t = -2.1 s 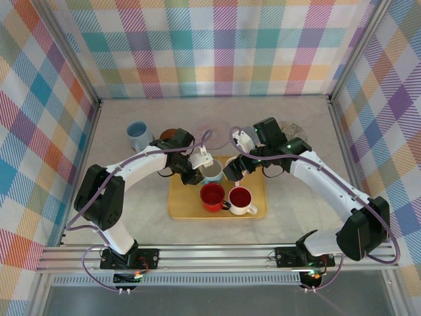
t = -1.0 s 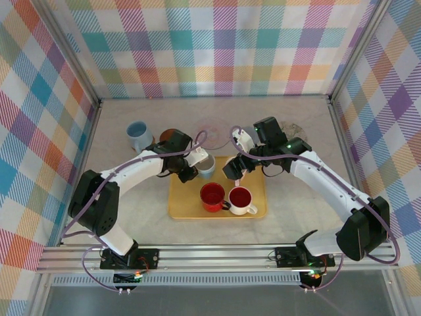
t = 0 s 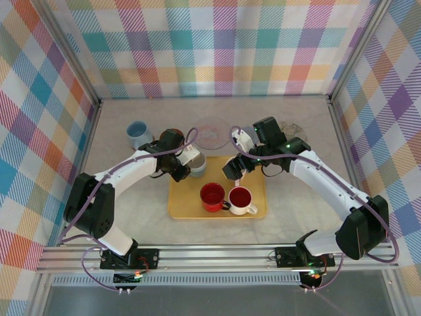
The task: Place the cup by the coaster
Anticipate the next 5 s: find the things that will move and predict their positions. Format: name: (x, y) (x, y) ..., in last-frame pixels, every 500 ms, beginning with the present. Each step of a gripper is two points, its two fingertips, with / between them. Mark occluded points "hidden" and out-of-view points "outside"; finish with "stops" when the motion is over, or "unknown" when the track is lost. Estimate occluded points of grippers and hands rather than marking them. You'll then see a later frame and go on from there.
light blue mug with white interior: (196, 165) (196, 164) (196, 164) (196, 164) (197, 164) (197, 164) (198, 163) (194, 161) (188, 144) (181, 120) (170, 126)
robot's left gripper: (184, 171)/(186, 173) (181, 171)/(187, 178) (177, 170)/(189, 182) (183, 169)/(194, 181) (186, 170)/(193, 178) (187, 172)/(192, 177) (189, 172)/(191, 174) (185, 171)/(188, 172) (182, 154)/(185, 155) (175, 134)/(178, 135) (167, 138)/(170, 138)
robot's right gripper: (224, 170)/(238, 157) (224, 170)/(238, 157) (222, 169)/(235, 156) (219, 168)/(232, 155) (219, 168)/(232, 155) (219, 168)/(232, 155) (219, 168)/(232, 155) (221, 168)/(234, 155) (223, 162)/(238, 147) (223, 156)/(238, 140) (213, 147)/(227, 133)

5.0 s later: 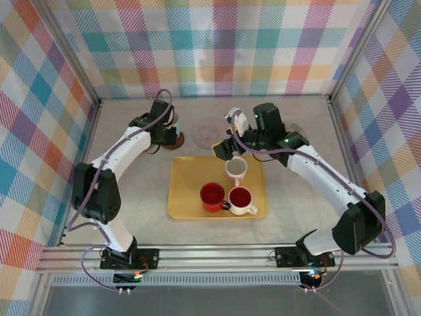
robot's left gripper: (167, 138)/(170, 138) (166, 139)/(169, 139) (168, 140)/(171, 140) (168, 140)/(171, 140) (166, 139)/(173, 138) (156, 130)/(172, 130) (154, 133)/(177, 134) (165, 142)/(187, 145) (173, 163)/(194, 166) (167, 164)/(189, 167) (163, 163)/(185, 165)
robot's right gripper: (214, 147)/(227, 132) (212, 149)/(225, 136) (212, 151)/(225, 138) (212, 152)/(226, 139) (213, 152)/(227, 138) (216, 155)/(229, 140) (226, 165)/(239, 149) (229, 189)/(241, 171) (226, 212)/(237, 193) (221, 214)/(233, 195) (216, 209)/(228, 189)

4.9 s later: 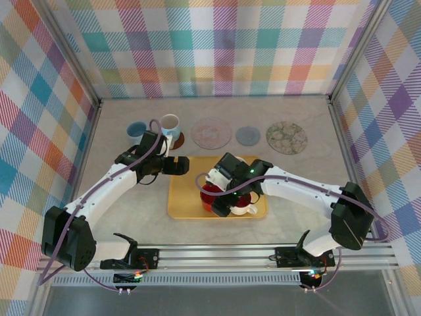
red mug with black handle: (213, 197) (213, 197) (212, 195) (212, 194) (212, 194) (214, 194) (213, 192) (210, 183) (204, 176) stops
robot's left gripper: (163, 163)/(186, 165) (161, 163)/(183, 164) (158, 164)/(180, 165) (156, 164)/(179, 164) (156, 164)/(178, 165) (156, 164)/(178, 165) (156, 164)/(178, 165) (155, 164)/(177, 164) (155, 164)/(177, 164) (153, 161)/(175, 161) (159, 166)/(182, 170)
robot's right gripper: (217, 209)/(229, 189) (216, 209)/(226, 189) (211, 205)/(223, 185) (202, 197)/(216, 180) (201, 195)/(217, 178) (206, 200)/(222, 184) (206, 198)/(221, 184) (203, 187)/(220, 176) (196, 181)/(214, 169) (194, 176)/(213, 164) (214, 169)/(233, 155)

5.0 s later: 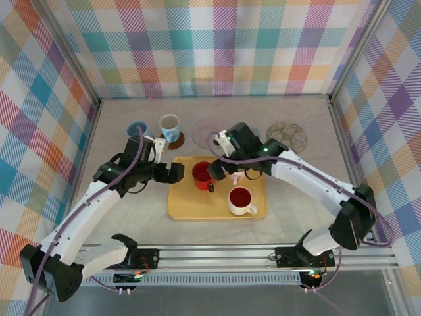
red mug with black handle: (204, 176) (204, 176) (204, 176) (203, 175) (201, 173) (201, 172) (202, 171) (201, 169) (200, 168) (202, 158) (206, 142)
robot's left gripper: (159, 166)/(181, 170) (181, 179)/(203, 182) (193, 189)/(216, 189) (196, 186)/(215, 185) (188, 185)/(202, 186) (192, 186)/(205, 188) (195, 186)/(202, 188) (196, 185)/(199, 185) (194, 184)/(196, 185) (199, 167)/(202, 168) (200, 151)/(203, 152)
robot's right gripper: (213, 169)/(232, 155) (230, 184)/(246, 165) (232, 187)/(248, 168) (234, 186)/(249, 168) (232, 186)/(247, 168) (230, 187)/(245, 169) (229, 186)/(244, 169) (228, 185)/(243, 167) (230, 180)/(245, 164) (232, 173)/(248, 160) (234, 161)/(252, 149)

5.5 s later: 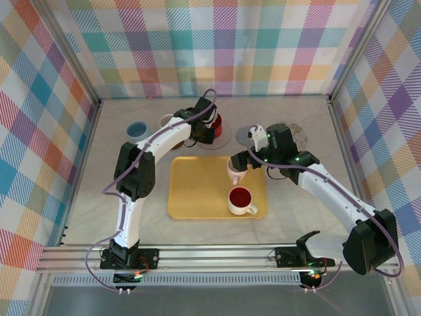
robot's left gripper: (206, 138)/(208, 138) (205, 138)/(208, 139) (204, 139)/(206, 140) (205, 140)/(208, 141) (201, 136)/(212, 140) (198, 122)/(218, 129) (199, 120)/(218, 130) (192, 145)/(209, 156) (190, 157)/(206, 169) (188, 162)/(203, 175) (188, 164)/(203, 177)
robot's right gripper: (233, 158)/(252, 149) (233, 153)/(252, 145) (231, 150)/(250, 142) (230, 147)/(248, 139) (230, 147)/(248, 139) (230, 142)/(248, 134) (237, 152)/(258, 148) (239, 175)/(260, 173) (237, 183)/(256, 182) (234, 183)/(252, 183) (231, 182)/(250, 182)

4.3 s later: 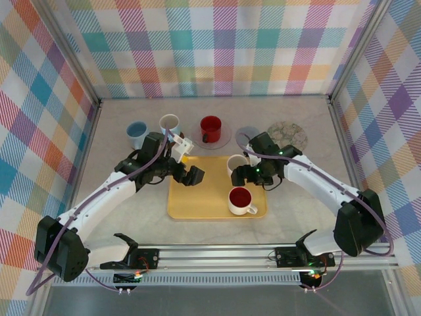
robot's left gripper: (189, 160)/(204, 173) (188, 163)/(203, 176) (188, 165)/(203, 178) (191, 167)/(206, 179) (193, 168)/(207, 180) (195, 166)/(209, 177) stops
robot's right gripper: (235, 183)/(253, 182) (232, 184)/(250, 183) (230, 181)/(249, 181) (234, 181)/(254, 178) (237, 183)/(257, 179) (241, 181)/(262, 178) (241, 182)/(260, 179) (241, 181)/(256, 178) (241, 181)/(254, 178) (243, 180)/(251, 178) (244, 179)/(250, 178)

